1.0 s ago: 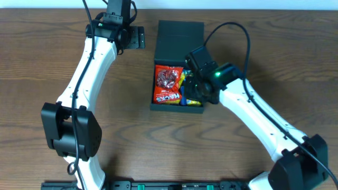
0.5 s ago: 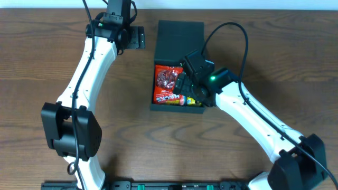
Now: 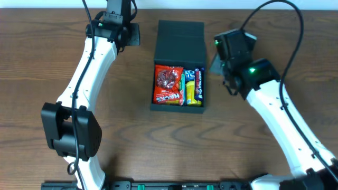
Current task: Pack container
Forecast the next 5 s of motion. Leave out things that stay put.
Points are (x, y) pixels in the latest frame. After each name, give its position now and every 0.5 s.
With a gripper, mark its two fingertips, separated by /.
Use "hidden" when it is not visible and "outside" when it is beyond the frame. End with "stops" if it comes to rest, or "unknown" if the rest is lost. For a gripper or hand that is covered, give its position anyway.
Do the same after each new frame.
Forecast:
dark green box with hinged lid: (179, 67) (179, 67) (179, 67) (179, 67) (178, 64) (178, 73) (177, 85) stops
robot's left gripper: (128, 35)/(128, 35) (140, 47)/(140, 47) (150, 59)/(151, 58) (153, 55)/(153, 55) (155, 51)/(155, 51) (154, 44)/(154, 43) (154, 35)/(154, 35) (145, 37)/(145, 37) (141, 55)/(142, 55) (133, 116)/(133, 117) (117, 127)/(141, 134)
robot's right gripper: (225, 63)/(225, 63) (223, 63)/(223, 63) (213, 57)/(213, 57) (202, 57)/(202, 57) (198, 54)/(198, 54) (198, 52)/(198, 52) (201, 41)/(201, 41) (211, 46)/(211, 46) (230, 59)/(230, 59) (231, 125)/(231, 125) (221, 144)/(242, 142)

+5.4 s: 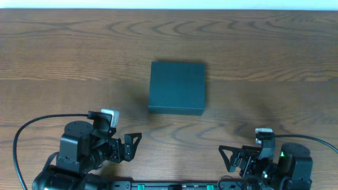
robot's left gripper: (116, 128)/(141, 135) (103, 124)/(130, 129) (79, 128)/(107, 126) (82, 131)/(109, 131) stops
robot's right gripper: (220, 148)/(241, 148) (220, 148)/(241, 148) (220, 148)/(241, 148) (220, 148)/(241, 148) (220, 148)/(241, 148) (220, 148)/(241, 148) (223, 142)/(246, 142) (219, 145)/(243, 129) (209, 151)/(230, 135) stops

